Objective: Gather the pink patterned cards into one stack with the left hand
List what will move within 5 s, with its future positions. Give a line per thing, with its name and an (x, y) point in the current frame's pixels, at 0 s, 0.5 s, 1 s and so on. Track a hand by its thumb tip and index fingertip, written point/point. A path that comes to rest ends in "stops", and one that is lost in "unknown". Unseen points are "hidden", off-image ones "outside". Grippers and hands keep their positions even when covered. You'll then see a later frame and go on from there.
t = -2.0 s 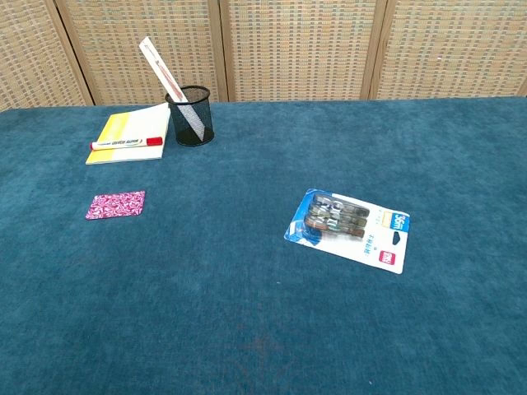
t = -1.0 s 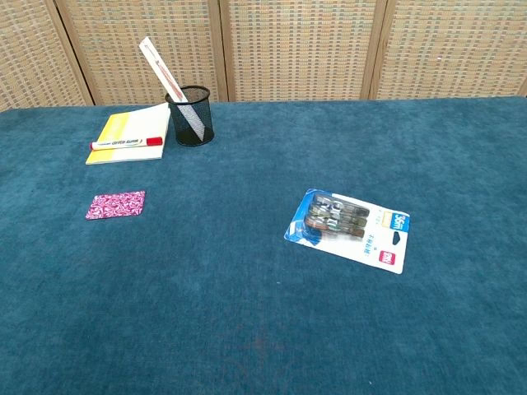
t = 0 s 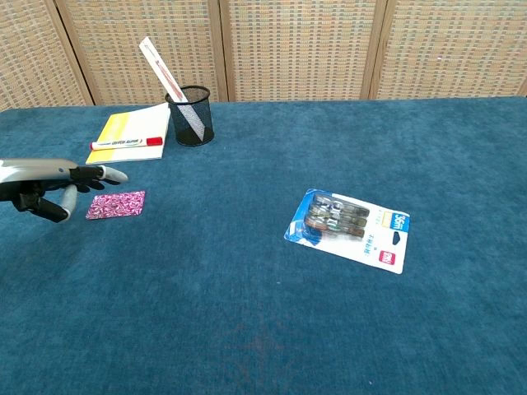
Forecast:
pink patterned card: (116, 205) (116, 205) (120, 209) (138, 233) (153, 258) stops
pink patterned card: (116, 205) (116, 205) (116, 205) (118, 206) (118, 206) (118, 206) (112, 204) (83, 198) (63, 195) (58, 194) (58, 194)
left robot hand: (72, 188)/(126, 179) (91, 206)/(144, 197) (99, 219)/(152, 212) (107, 242)/(168, 235) (105, 240)/(173, 232) (83, 201)/(138, 193) (87, 202)/(140, 194) (60, 198)/(110, 191) (49, 199)/(86, 166) (70, 202)/(94, 157) (90, 202)/(111, 172)

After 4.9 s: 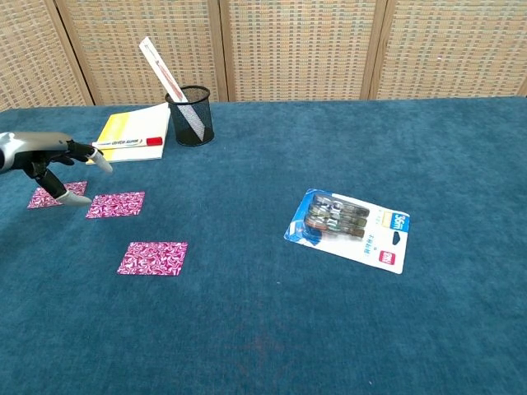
pink patterned card: (116, 205) (116, 205) (116, 205) (116, 205) (118, 203) (119, 194) (138, 199) (158, 221) (156, 248) (157, 256) (159, 258)
left robot hand: (90, 201)/(111, 170) (91, 213)/(109, 184) (99, 218)/(114, 189) (105, 218)/(117, 192) (107, 217)/(117, 190) (108, 208)/(118, 182) (126, 214)/(136, 186) (144, 238)/(156, 207) (141, 264)/(156, 232) (142, 272)/(160, 236) (133, 269)/(159, 221)

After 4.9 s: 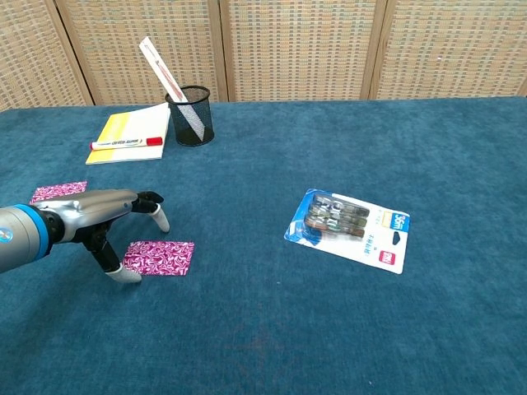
pink patterned card: (58, 194) (58, 194) (58, 194) (58, 194) (58, 194) (58, 194) (59, 194) (60, 194) (62, 190) (73, 184) (111, 196)
left robot hand: (140, 278)/(166, 230) (114, 244)/(139, 193) (34, 208)/(49, 166) (35, 202)/(46, 167) (44, 206)/(54, 176) (47, 208)/(57, 180) (51, 209)/(59, 183) (53, 204)/(60, 183) (54, 201)/(61, 179) (63, 195)/(73, 172) (98, 208)/(111, 184)

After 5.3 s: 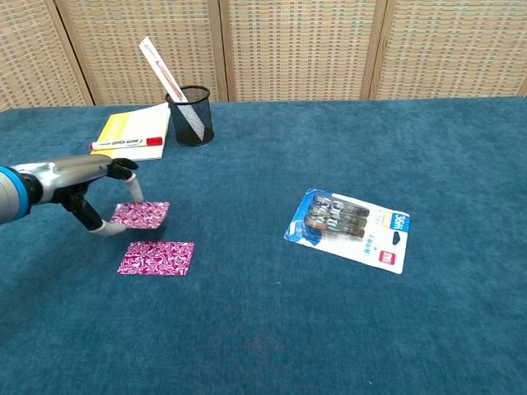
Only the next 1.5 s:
pink patterned card: (139, 215) (154, 249) (152, 256) (151, 260)
left robot hand: (124, 227)/(140, 202) (140, 263)/(157, 233) (137, 273)/(157, 236) (123, 251)/(151, 184)

